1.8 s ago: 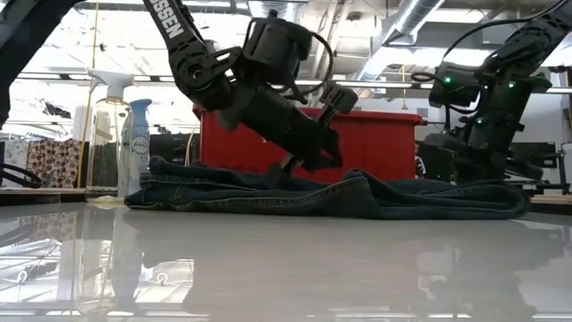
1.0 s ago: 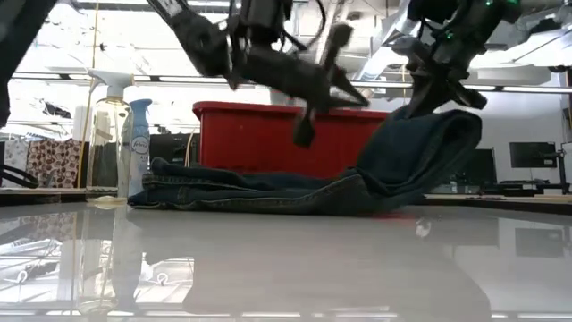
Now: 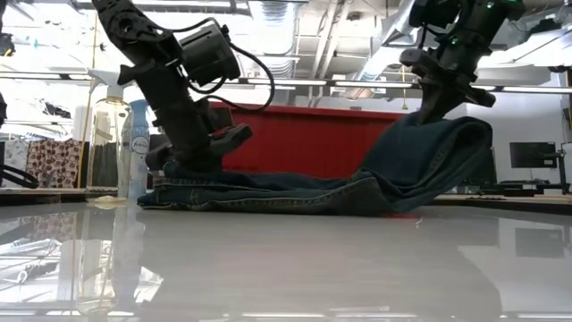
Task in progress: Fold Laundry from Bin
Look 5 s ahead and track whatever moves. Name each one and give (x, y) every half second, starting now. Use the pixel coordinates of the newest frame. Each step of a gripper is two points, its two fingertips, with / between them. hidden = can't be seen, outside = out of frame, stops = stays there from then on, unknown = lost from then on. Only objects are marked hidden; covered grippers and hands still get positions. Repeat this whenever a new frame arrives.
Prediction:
dark blue jeans: (333, 175) (336, 171) (339, 168) (342, 164) (342, 164) (344, 165) stops
robot's left gripper: (223, 195)/(223, 195) (245, 205)/(245, 205) (295, 186)/(295, 186) (365, 123)/(365, 123) (470, 148)/(470, 148) (442, 71)/(442, 71) (357, 164)/(357, 164) (371, 149)/(371, 149) (389, 148)/(389, 148) (417, 174)/(417, 174) (436, 128)/(436, 128)
robot's right gripper: (419, 126)/(421, 127) (386, 104)/(387, 105) (374, 90)/(376, 92) (381, 86)/(383, 88) (382, 87)/(383, 89) (390, 95)/(392, 96) stops

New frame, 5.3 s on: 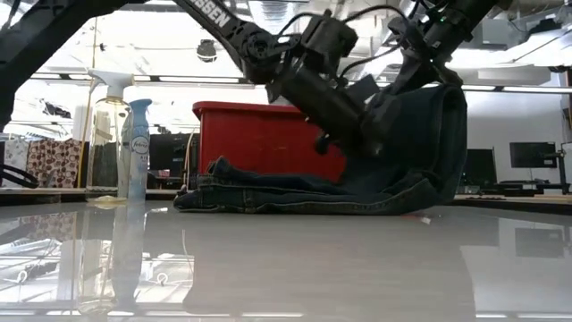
dark blue jeans: (349, 166) (348, 166) (348, 167) (346, 167) (345, 166) (342, 164) (338, 162) (331, 162) (330, 163) (345, 159) (345, 158)
robot's left gripper: (393, 157)/(393, 157) (399, 177)/(399, 177) (404, 195)/(404, 195) (383, 137)/(383, 137) (340, 166)/(340, 166) (346, 175)/(346, 175) (347, 179)/(347, 179) (329, 140)/(329, 140) (270, 171)/(270, 171) (281, 210)/(281, 210) (331, 210)/(331, 210)
robot's right gripper: (390, 95)/(392, 96) (390, 94)/(391, 96) (389, 93)/(390, 94) (389, 92)/(390, 94) (389, 92)/(390, 94) (388, 91)/(389, 92) (376, 75)/(377, 77) (373, 76)/(374, 78) (375, 80)/(376, 82) (374, 78)/(375, 80) (361, 55)/(362, 57)

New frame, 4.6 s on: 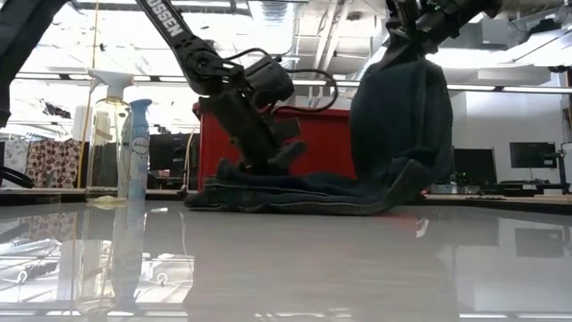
dark blue jeans: (349, 157) (344, 158) (340, 158) (338, 159) (336, 158) (330, 155) (324, 154) (318, 155) (320, 155) (323, 154) (346, 153)
red plastic bin: (306, 151) (306, 151) (306, 151) (306, 151) (306, 151) (306, 151) (301, 149) (294, 148) stops
robot's left gripper: (290, 211)/(290, 211) (340, 204)/(340, 204) (369, 156)/(369, 156) (344, 159)/(344, 159) (340, 184)/(340, 184) (339, 185)/(339, 185) (325, 159)/(325, 159) (256, 131)/(256, 131) (273, 117)/(273, 117) (198, 175)/(198, 175) (239, 199)/(239, 199)
robot's right gripper: (370, 72)/(371, 74) (363, 56)/(363, 59) (364, 58)/(365, 60) (369, 68)/(370, 70) (370, 72)/(371, 74) (357, 44)/(358, 47) (343, 58)/(343, 61) stops

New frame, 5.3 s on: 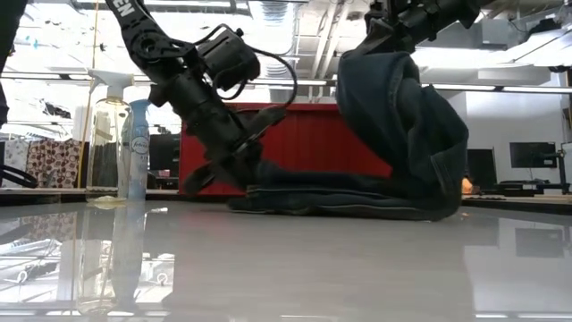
dark blue jeans: (379, 153) (361, 162) (355, 172) (352, 174) (347, 162) (347, 162) (344, 166) (342, 170) (339, 173) (338, 176) (336, 178)
robot's left gripper: (272, 199)/(272, 199) (283, 188)/(283, 188) (285, 185)/(285, 185) (286, 184)/(286, 184) (289, 181)/(289, 181) (292, 178)/(292, 178) (291, 178)/(291, 178) (287, 116)/(287, 116) (287, 60)/(287, 60) (322, 76)/(322, 76) (284, 137)/(284, 137)
robot's right gripper: (345, 60)/(346, 63) (309, 75)/(310, 77) (294, 114)/(295, 117) (283, 122)/(287, 133) (274, 91)/(278, 113) (310, 76)/(310, 96) (342, 146)/(342, 146) (349, 206)/(349, 206) (332, 160)/(332, 160) (346, 114)/(346, 115) (335, 168)/(335, 168)

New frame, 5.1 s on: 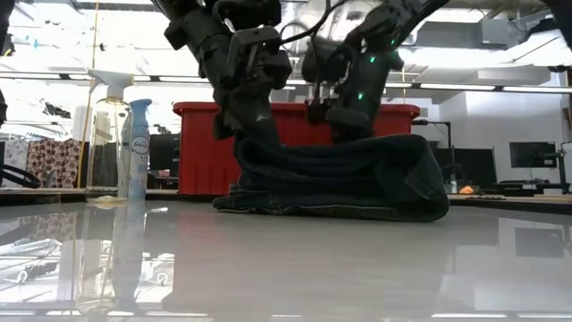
dark blue jeans: (336, 179) (326, 182) (325, 180) (312, 179) (317, 179) (318, 179) (323, 182) (323, 184) (320, 184) (351, 178) (349, 175)
robot's left gripper: (277, 144)/(277, 144) (250, 193)/(250, 193) (277, 141)/(277, 141) (272, 144)/(272, 144) (276, 129)/(276, 129) (285, 152)/(285, 152) (281, 184)/(281, 184) (280, 190)/(280, 190) (270, 199)/(270, 199) (262, 206)/(262, 206) (244, 199)/(244, 199)
robot's right gripper: (338, 182)/(338, 182) (341, 185)/(341, 185) (291, 139)/(291, 139) (285, 178)/(285, 178) (294, 181)/(294, 181) (304, 114)/(304, 114) (330, 152)/(330, 152) (370, 215)/(370, 215) (373, 126)/(374, 127) (423, 148)/(423, 149) (513, 142)/(515, 147)

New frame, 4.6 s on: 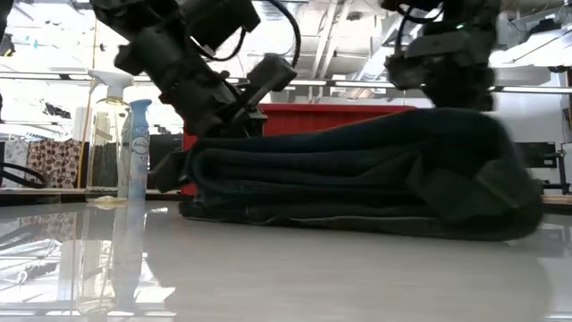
dark blue jeans: (359, 176) (346, 174) (333, 172) (325, 171) (313, 170) (262, 171) (242, 173) (233, 174) (189, 175) (134, 176) (133, 177)
robot's left gripper: (262, 204)/(262, 204) (233, 197)/(233, 197) (207, 111)/(207, 111) (247, 132)/(247, 132) (225, 195)/(225, 195) (165, 198)/(165, 198) (186, 88)/(186, 88) (217, 152)/(217, 152) (132, 192)/(132, 192) (187, 110)/(187, 110) (243, 157)/(243, 157)
robot's right gripper: (442, 154)/(443, 155) (497, 141)/(500, 145) (403, 113)/(405, 117) (376, 120)/(378, 121) (377, 120)/(378, 121) (378, 119)/(379, 120) (376, 73)/(377, 75) (378, 52)/(379, 54) stops

